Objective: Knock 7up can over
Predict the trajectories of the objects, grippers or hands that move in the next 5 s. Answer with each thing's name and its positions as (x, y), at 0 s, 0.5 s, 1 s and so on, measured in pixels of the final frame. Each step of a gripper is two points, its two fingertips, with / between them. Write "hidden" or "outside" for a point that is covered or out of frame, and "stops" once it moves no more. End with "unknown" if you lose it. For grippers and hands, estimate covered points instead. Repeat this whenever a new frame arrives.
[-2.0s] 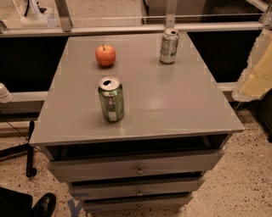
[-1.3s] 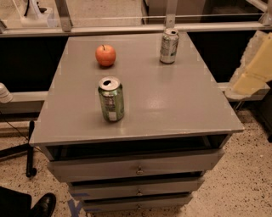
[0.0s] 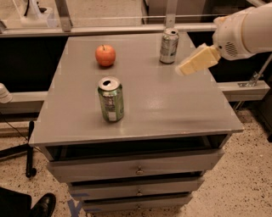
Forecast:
robot gripper with yellow fingers: (178, 71)/(215, 20) (168, 69)/(205, 31) (164, 68)/(202, 36) (163, 67)/(202, 40) (161, 63)/(200, 42) (156, 60)/(192, 40) (154, 59)/(186, 38) (156, 55)/(182, 36) (158, 51)/(173, 40) (160, 51)/(172, 38) (161, 51)/(171, 35)

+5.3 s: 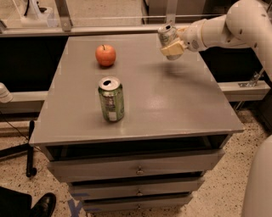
silver 7up can: (170, 42) (166, 49) (164, 58) (167, 63) (167, 67) (164, 68) (162, 69) (159, 74) (161, 81) stops
robot gripper with yellow fingers: (162, 51)/(170, 34) (161, 60)/(164, 40) (164, 70)/(162, 48) (167, 76)/(161, 54) (169, 79)/(159, 58) (167, 81)/(157, 59) (165, 82)/(153, 61) (167, 87)/(149, 61) (178, 91)/(144, 55) (178, 91)/(145, 55) (179, 91)/(148, 53)

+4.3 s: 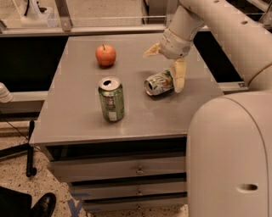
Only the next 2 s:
robot gripper with yellow fingers: (178, 92)/(144, 56) (179, 91)/(147, 54) (184, 87)/(161, 48) (193, 80)/(183, 40) (206, 67)/(209, 30)

